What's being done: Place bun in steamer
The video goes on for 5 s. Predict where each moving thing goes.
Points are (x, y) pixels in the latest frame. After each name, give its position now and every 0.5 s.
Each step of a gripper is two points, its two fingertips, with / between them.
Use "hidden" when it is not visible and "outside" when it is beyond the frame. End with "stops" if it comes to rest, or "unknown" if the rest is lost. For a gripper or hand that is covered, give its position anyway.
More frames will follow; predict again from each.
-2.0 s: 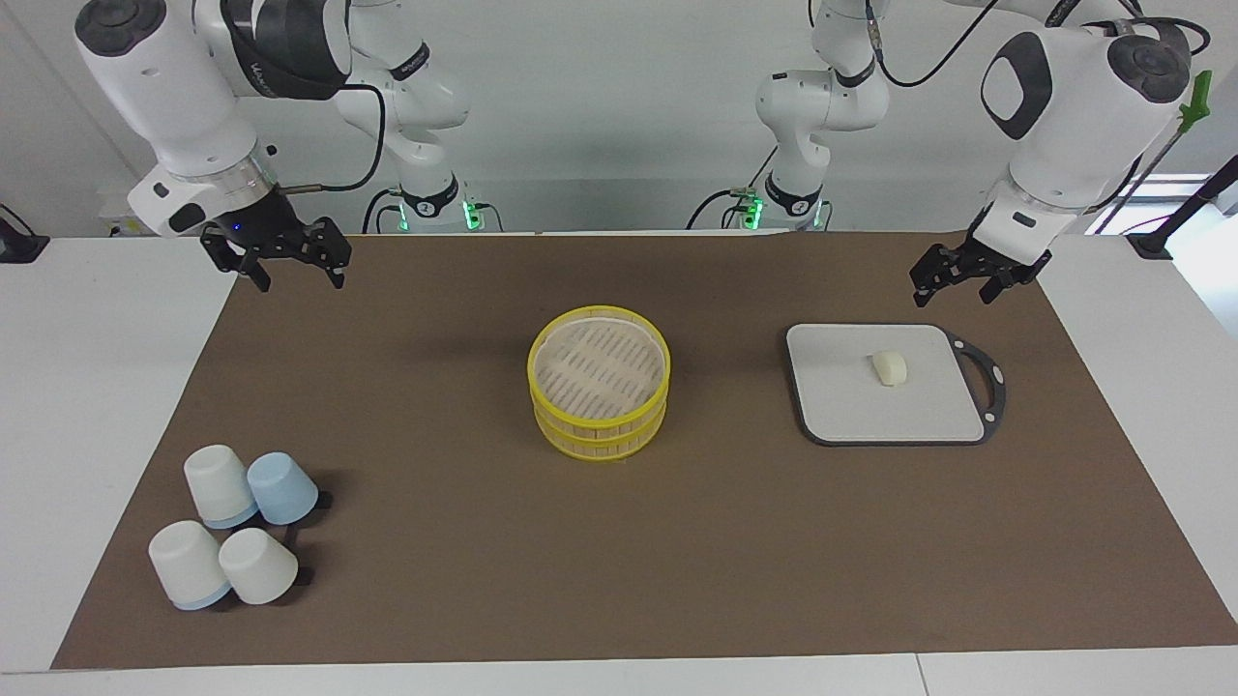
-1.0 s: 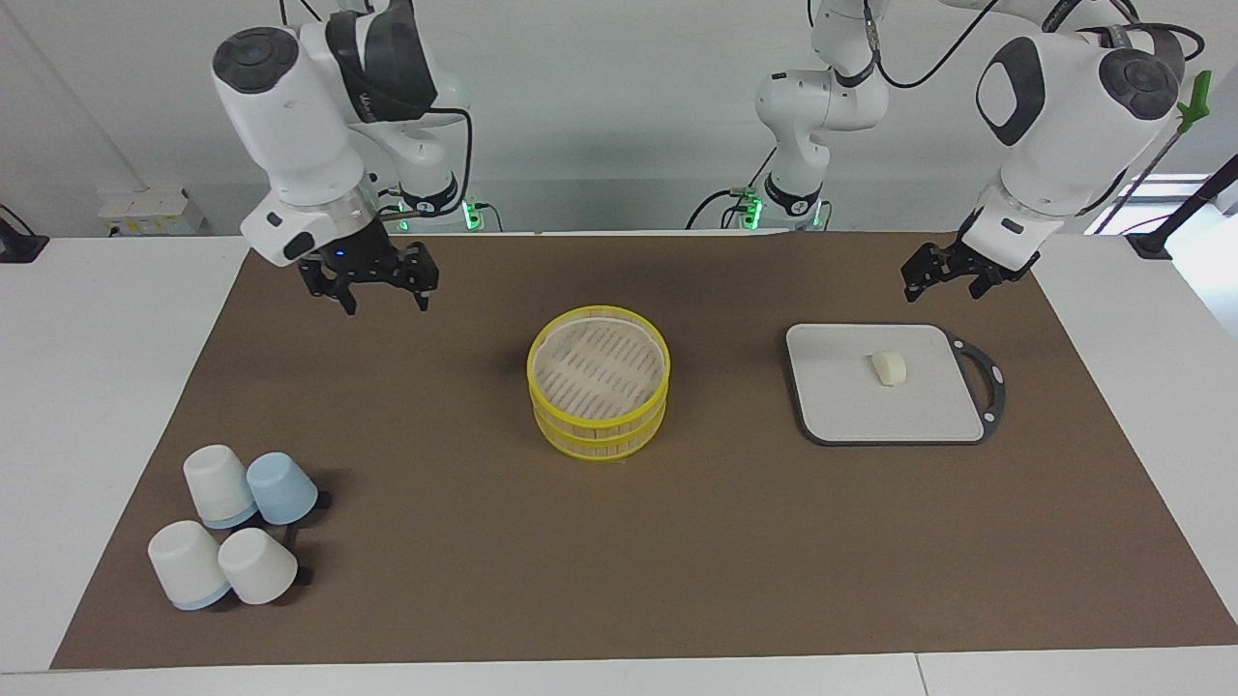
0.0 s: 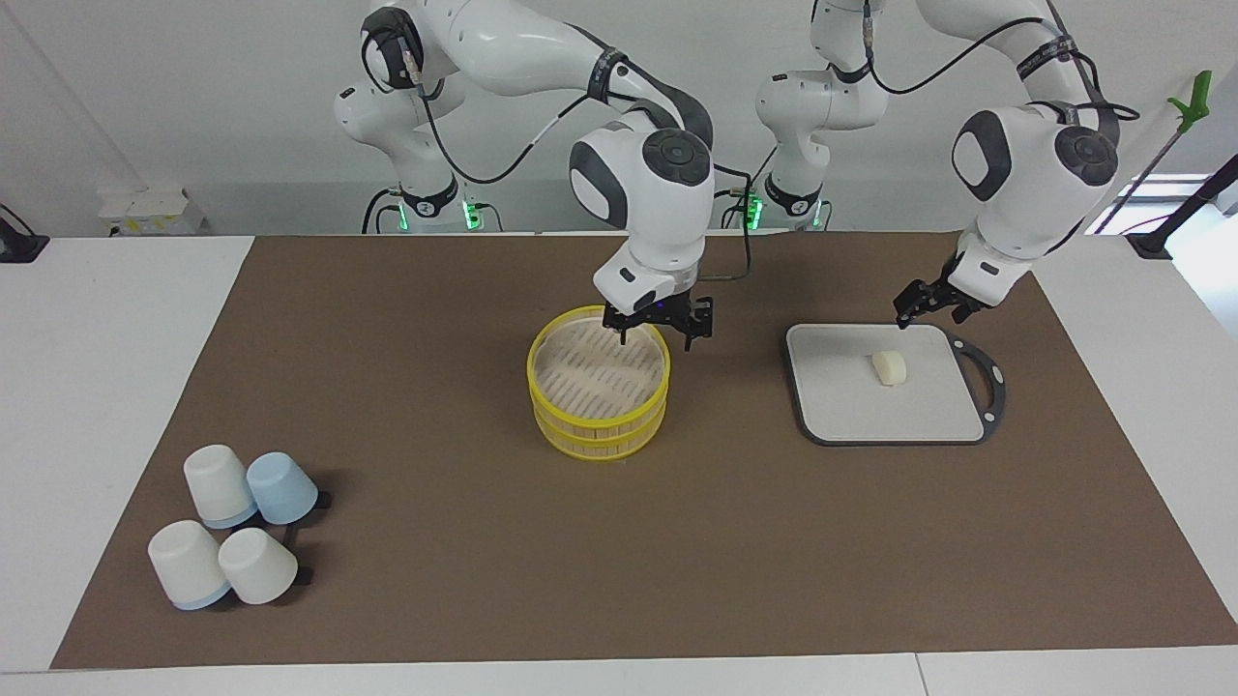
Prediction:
yellow-rimmed steamer lid: (600, 369) (600, 369) (600, 369) (598, 361) (595, 349) (512, 349) (344, 394) (290, 402) stops
small white bun: (888, 367) (888, 367) (888, 367) (889, 367) (890, 367) (885, 363) (799, 363) (675, 359) (619, 381) (601, 383) (599, 381)
robot's left gripper: (904, 325)/(955, 319) (878, 350)/(925, 342) (871, 368)/(916, 358) (871, 370)/(907, 362) (876, 368)/(894, 364) (874, 362)/(891, 358) (775, 365)/(792, 357) (658, 361)/(677, 352) (603, 383)/(621, 375) (587, 384)/(605, 377) (579, 388)/(615, 373)
robot's right gripper: (625, 342)/(683, 348) (653, 350)/(709, 352) (645, 361)/(700, 363) (652, 361)/(684, 362) (663, 353)/(669, 353) (589, 337)/(595, 337) (417, 370)/(424, 369) (380, 373)/(387, 372) stops

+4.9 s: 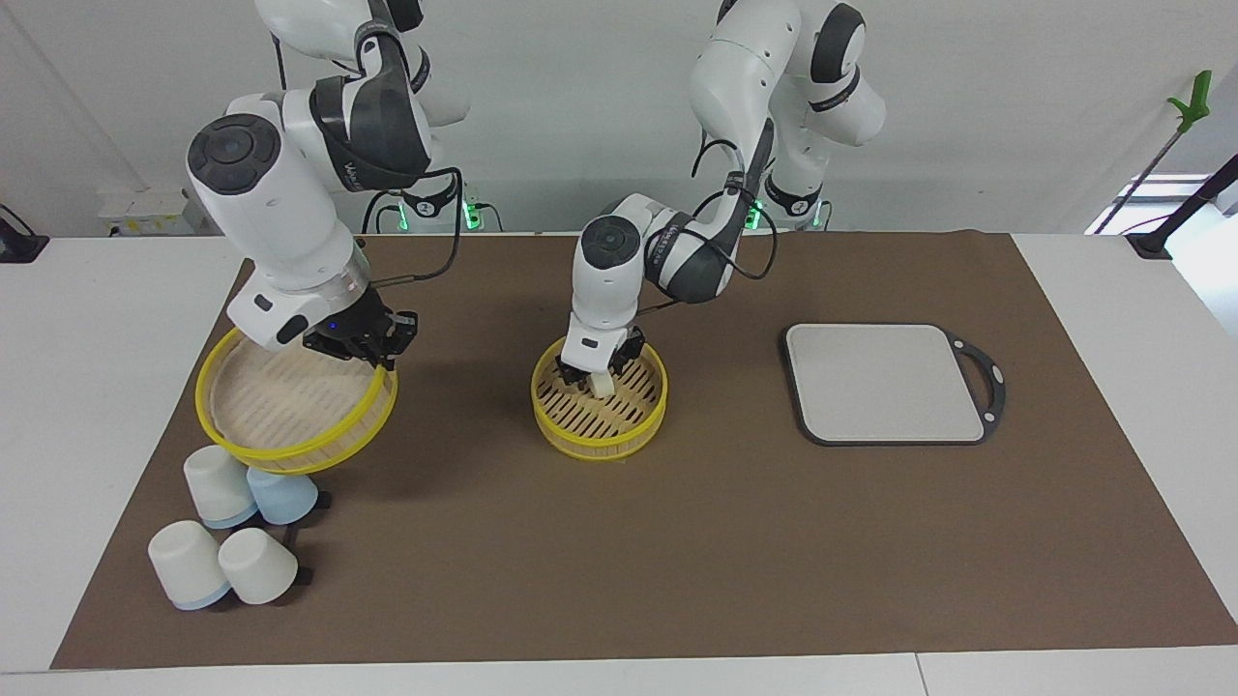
yellow-rimmed steamer lid: (298, 396) (300, 395) (352, 379) (484, 350) (546, 355) (598, 362) stops
robot's left gripper: (580, 387)/(612, 374) (643, 377)/(688, 350) (804, 336)/(852, 312) (884, 278)/(937, 266) (890, 275)/(944, 267) (893, 275)/(949, 267) (891, 273)/(948, 266) (893, 274)/(950, 266) (891, 274)/(949, 266) (894, 282)/(952, 275) (898, 289)/(957, 282)
robot's right gripper: (383, 367)/(390, 366) (386, 367)/(393, 366) (427, 362)/(433, 362) (557, 344)/(563, 345) (654, 360)/(659, 361) (664, 368)/(670, 369) (665, 372)/(671, 373) (665, 377)/(670, 378) (666, 381)/(671, 382) (644, 369)/(688, 375) (471, 324)/(539, 321)

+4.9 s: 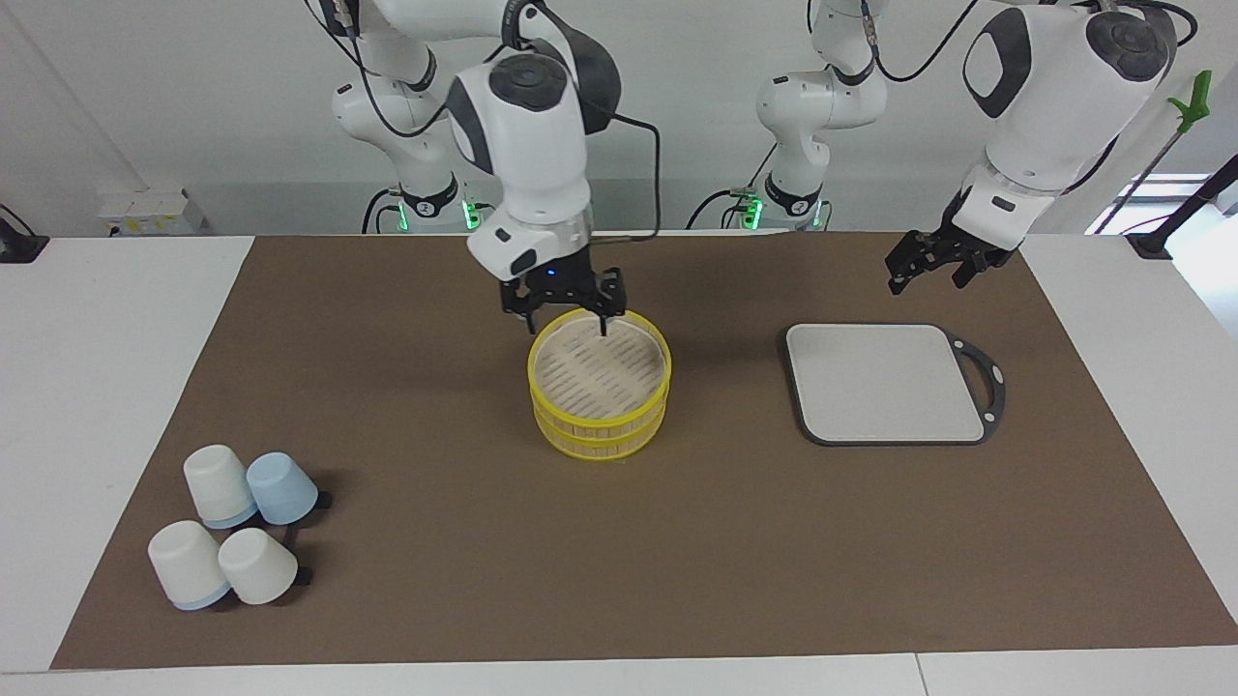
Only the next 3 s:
robot's right gripper: (530, 330)/(595, 332) (321, 308)/(393, 299) (268, 301)/(336, 297) (264, 303)/(332, 300) stops

